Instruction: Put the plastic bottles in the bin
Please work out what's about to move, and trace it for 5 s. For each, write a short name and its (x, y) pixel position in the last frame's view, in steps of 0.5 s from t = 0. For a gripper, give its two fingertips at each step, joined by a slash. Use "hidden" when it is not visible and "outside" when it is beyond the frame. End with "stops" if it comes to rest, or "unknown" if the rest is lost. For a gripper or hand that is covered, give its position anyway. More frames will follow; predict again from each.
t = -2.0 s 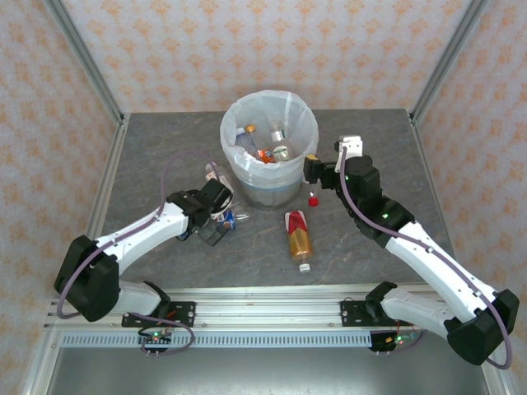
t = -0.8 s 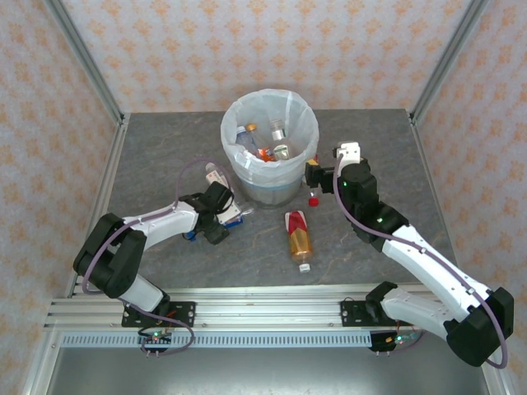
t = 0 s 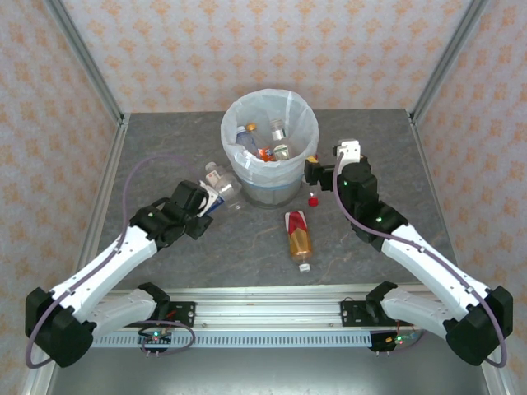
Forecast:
clear bottle with blue label: (212, 203) (194, 174) (180, 157) (182, 138) (215, 98) (269, 94) (289, 111) (287, 136) (286, 148) stops
robot's left gripper: (190, 208)/(203, 218) (175, 194)/(193, 197) (172, 179)/(189, 175) (174, 160)/(192, 155) (216, 111)/(232, 109) (267, 106)/(282, 107) (285, 126)/(300, 125) (276, 128)/(303, 125) (271, 129)/(299, 128) (237, 128)/(268, 126) (181, 146)/(211, 132)
robot's right gripper: (313, 158)/(347, 155) (310, 152)/(342, 150) (310, 148)/(342, 149) (310, 147)/(342, 150) (312, 146)/(343, 149) (316, 147)/(347, 151) (319, 150)/(350, 154) (320, 150)/(351, 155) (317, 157)/(349, 161) (311, 184)/(340, 187) (302, 205)/(329, 208)

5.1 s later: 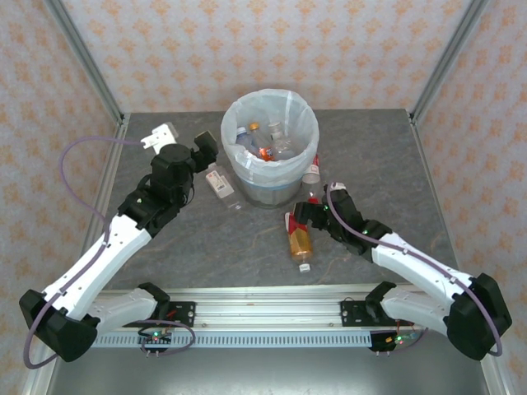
bottle with red and gold label: (299, 239) (299, 239) (300, 239) (301, 239) (302, 238) (306, 236) (311, 226) (311, 198) (310, 170) (306, 140) (287, 118)
robot's left gripper: (174, 150)/(204, 135) (169, 159)/(199, 143) (170, 164)/(201, 149) (171, 164)/(201, 149) (172, 165)/(202, 150) (172, 165)/(202, 150) (175, 167)/(205, 152) (177, 168)/(205, 152) (177, 170)/(205, 153) (176, 173)/(204, 156) (173, 176)/(200, 159)
robot's right gripper: (300, 208)/(327, 211) (287, 229)/(314, 230) (284, 233)/(312, 232) (287, 234)/(312, 232) (293, 234)/(311, 233) (297, 230)/(314, 229) (301, 218)/(319, 218) (306, 207)/(323, 207) (310, 168)/(329, 169) (295, 126)/(314, 127) (272, 104)/(290, 103)

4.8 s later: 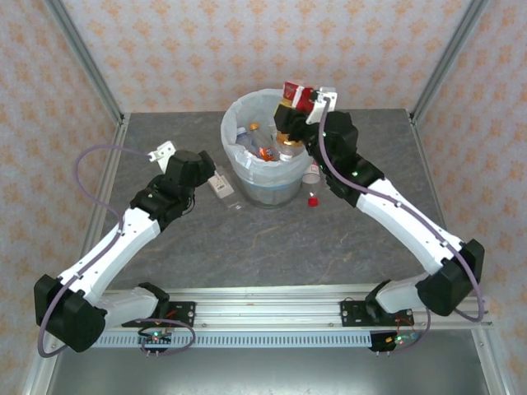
clear bottle with blue label: (286, 149) (286, 149) (292, 146) (293, 145) (296, 144) stops
bottle with red and gold label: (293, 117) (278, 119) (274, 151) stops
clear bottle with white label: (223, 186) (223, 186) (223, 186) (223, 186) (223, 186) (214, 191) (199, 197) (198, 193) (202, 189) (200, 183) (197, 171)
robot's left gripper: (174, 175)/(201, 158) (170, 179)/(198, 162) (173, 182)/(200, 166) (190, 187)/(215, 172) (209, 191)/(230, 174) (211, 201)/(232, 184) (189, 211)/(211, 195) (192, 195)/(218, 185) (194, 201)/(217, 193) (194, 197)/(212, 190) (198, 188)/(209, 184)
robot's right gripper: (281, 104)/(300, 105) (268, 108)/(287, 105) (267, 117)/(300, 108) (282, 137)/(314, 129) (291, 143)/(324, 135) (291, 146)/(323, 139) stops

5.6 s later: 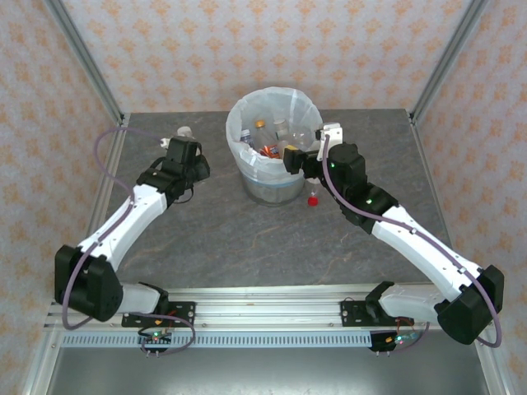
clear bottle with white label: (193, 156) (193, 127) (227, 97) (276, 95) (277, 96) (279, 107) (282, 118) (283, 123) stops
robot's left gripper: (190, 168)/(201, 164) (185, 143)/(197, 139) (220, 111)/(233, 114) (263, 101)/(273, 110) (267, 97)/(275, 108) (255, 90)/(275, 118) (240, 79)/(268, 97) (201, 98)/(235, 103) (167, 138)/(200, 131) (155, 168)/(187, 157) (153, 170)/(185, 159)
robot's right gripper: (290, 147)/(323, 142) (292, 152)/(323, 147) (303, 152)/(335, 146) (311, 151)/(344, 147) (320, 152)/(353, 150) (320, 153)/(353, 151) (316, 155)/(349, 155) (346, 144)/(374, 155) (337, 158)/(359, 172) (322, 155)/(341, 167) (312, 167)/(330, 179)

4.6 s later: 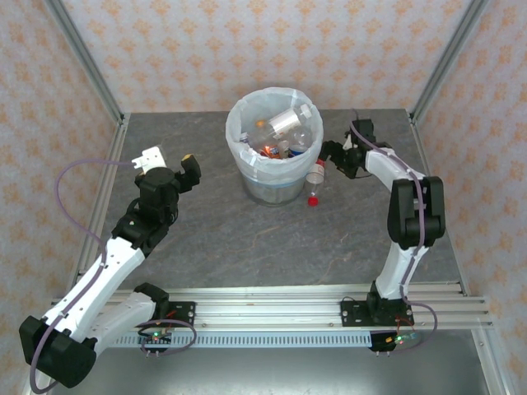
clear bottle with red cap: (316, 173) (324, 175) (332, 177) (334, 177) (335, 177) (339, 175) (350, 165) (354, 134) (333, 90) (283, 103) (278, 110)
robot's right gripper: (319, 156)/(338, 168) (315, 170)/(333, 181) (320, 171)/(344, 182) (322, 171)/(342, 182) (326, 170)/(339, 178) (338, 164)/(350, 172) (351, 146)/(364, 155) (352, 119)/(364, 127) (325, 75)/(340, 77) (277, 88)/(294, 94) (268, 104)/(299, 111)

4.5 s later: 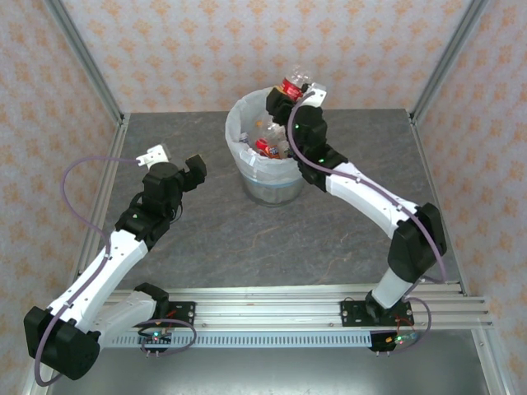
clear bottle with red cap: (283, 103) (278, 110) (272, 117) (271, 127) (276, 133) (278, 134) stops
robot's left gripper: (165, 170)/(194, 158) (165, 170)/(195, 158) (167, 170)/(197, 158) (167, 170)/(196, 158) (167, 170)/(196, 158) (163, 173)/(192, 160) (136, 178)/(165, 161) (119, 198)/(147, 181) (147, 190)/(175, 182) (153, 190)/(181, 184) (151, 190)/(180, 184)
robot's right gripper: (277, 88)/(294, 94) (268, 105)/(299, 111) (281, 87)/(318, 88) (272, 94)/(305, 90) (292, 110)/(324, 103) (298, 126)/(327, 117) (315, 123)/(353, 117) (374, 156)/(407, 169) (371, 192)/(399, 202) (359, 185)/(388, 192) (365, 173)/(392, 183)

